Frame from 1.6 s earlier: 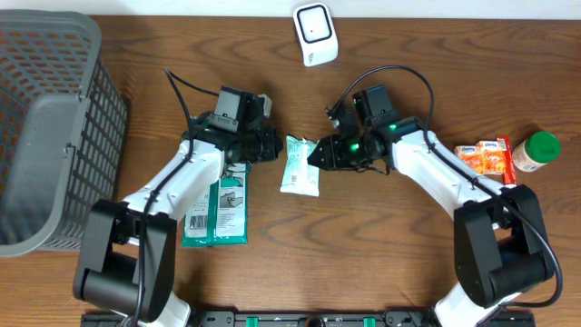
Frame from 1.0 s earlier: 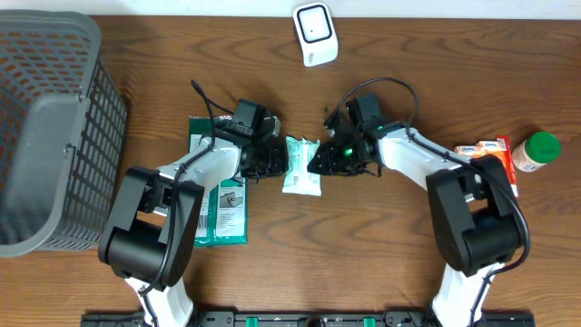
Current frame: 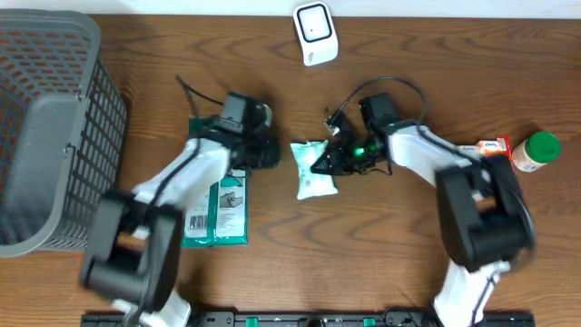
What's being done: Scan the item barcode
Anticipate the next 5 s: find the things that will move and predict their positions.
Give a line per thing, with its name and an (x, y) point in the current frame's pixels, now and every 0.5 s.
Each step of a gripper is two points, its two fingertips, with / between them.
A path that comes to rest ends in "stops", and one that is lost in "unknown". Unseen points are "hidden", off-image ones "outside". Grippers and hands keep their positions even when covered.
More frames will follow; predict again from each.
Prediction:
small mint-green wipes packet: (313, 170) (307, 133) (301, 95) (296, 35) (301, 23) (290, 33) (300, 19) (294, 29) (297, 15) (303, 8) (310, 12)
robot's left gripper: (277, 157)/(282, 156) (165, 148)/(184, 138) (158, 152)/(190, 135) stops
robot's right gripper: (314, 169)/(314, 169) (366, 123)/(366, 123) (303, 92)/(304, 92) (299, 33)/(299, 33) (294, 22)/(294, 21) (290, 31)/(290, 31) (303, 18)/(303, 17) (304, 29)/(304, 28) (301, 15)/(301, 14) (309, 1)/(309, 1) (315, 17)/(315, 17)

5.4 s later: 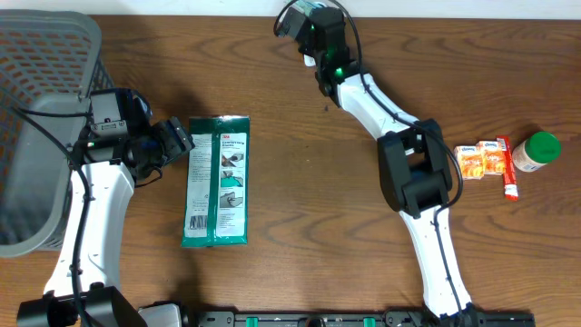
small mint-green wipes packet: (311, 10) (360, 75) (409, 140) (451, 158) (460, 157) (457, 154) stops
large green 3M gloves package: (217, 181) (217, 181) (217, 181) (217, 181) (217, 181) (217, 181) (221, 180) (226, 180) (235, 178) (248, 172) (261, 167)
robot's left gripper: (158, 152)/(190, 134) (158, 152)/(190, 134) (158, 152)/(190, 134) (158, 152)/(190, 134) (158, 152)/(190, 134) (158, 152)/(190, 134) (173, 180)/(175, 180) (179, 198)/(180, 198) (224, 198)/(227, 197) (236, 186)/(245, 184) (236, 185)/(245, 183)
robot's right gripper: (312, 13)/(313, 12) (342, 35)/(342, 35) (397, 140)/(398, 140) (456, 153)/(456, 153) (442, 154)/(485, 155) (406, 113)/(444, 119) (326, 151)/(353, 151) (282, 184)/(311, 181) (281, 187)/(309, 188) (270, 207)/(297, 201) (277, 182)/(308, 178)

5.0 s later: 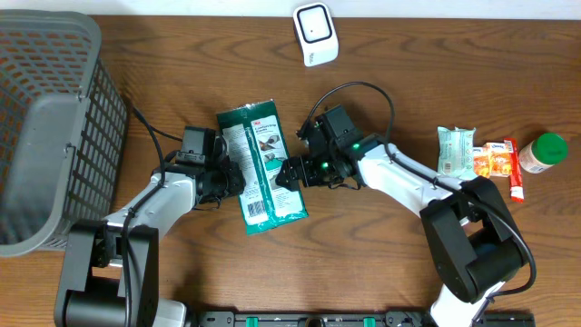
large green 3M gloves package: (261, 167) (262, 168) (262, 169) (263, 167) (264, 163) (262, 149) (258, 119) (257, 85) (251, 71) (243, 65) (247, 53)
robot's left gripper: (236, 185)/(245, 183) (236, 185)/(244, 183) (236, 185)/(244, 183) (236, 185)/(244, 183) (236, 185)/(244, 183) (217, 166)/(233, 163) (190, 179)/(212, 171) (182, 187)/(208, 175) (159, 191)/(192, 176) stops
robot's right gripper: (277, 182)/(308, 178) (267, 192)/(284, 188) (253, 200)/(261, 195) (257, 190)/(272, 188) (258, 191)/(264, 189) (271, 178)/(271, 178) (273, 162)/(273, 162) (299, 132)/(299, 132) (318, 97)/(318, 97) (308, 61)/(308, 61) (264, 28)/(264, 28)

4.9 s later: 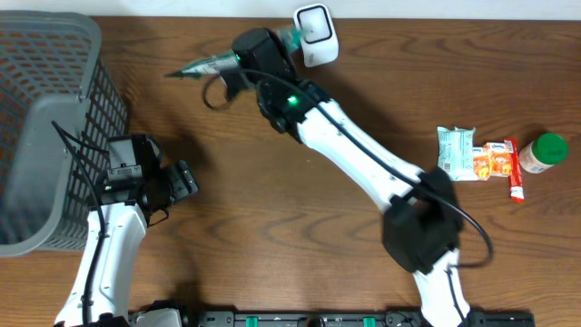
large green 3M gloves package: (241, 58) (271, 34) (263, 53) (270, 32) (271, 39) (268, 32) (263, 15) (364, 145) (411, 149) (413, 153) (414, 154)
robot's right gripper: (268, 38)/(268, 38) (293, 25)/(293, 25) (287, 44)/(287, 44) (300, 26)/(300, 26) (301, 40)/(301, 40) (299, 29)/(299, 29) (318, 50)/(318, 50) (379, 166)/(379, 166) (421, 173)/(427, 173) (411, 148)/(451, 152) (412, 142)/(453, 146)

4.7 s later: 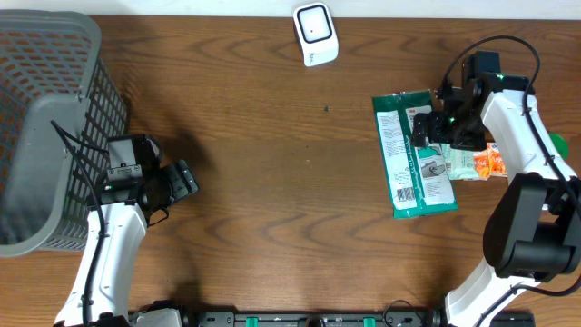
robot's right gripper: (412, 142)/(453, 146) (412, 142)/(453, 145) (412, 142)/(453, 145) (412, 142)/(453, 146) (412, 142)/(453, 146) (414, 137)/(455, 140) (445, 113)/(502, 111) (484, 154)/(558, 150) (465, 204)/(534, 199) (450, 180)/(516, 173) (436, 174)/(493, 172)

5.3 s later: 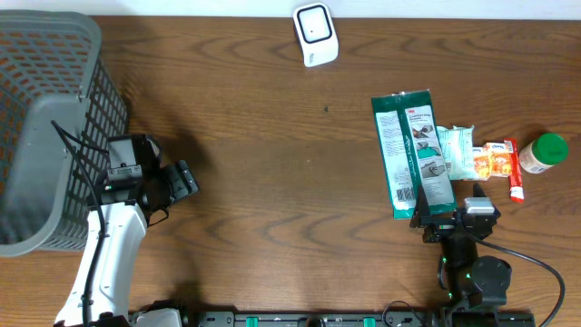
robot's left gripper: (158, 191)/(191, 176) (158, 191)/(191, 176) (158, 191)/(191, 176) (158, 191)/(191, 176) (143, 173)/(179, 159) (130, 169)/(170, 156) (129, 193)/(172, 183) (131, 190)/(175, 188) (121, 173)/(167, 174) (145, 190)/(183, 183) (146, 188)/(188, 186)

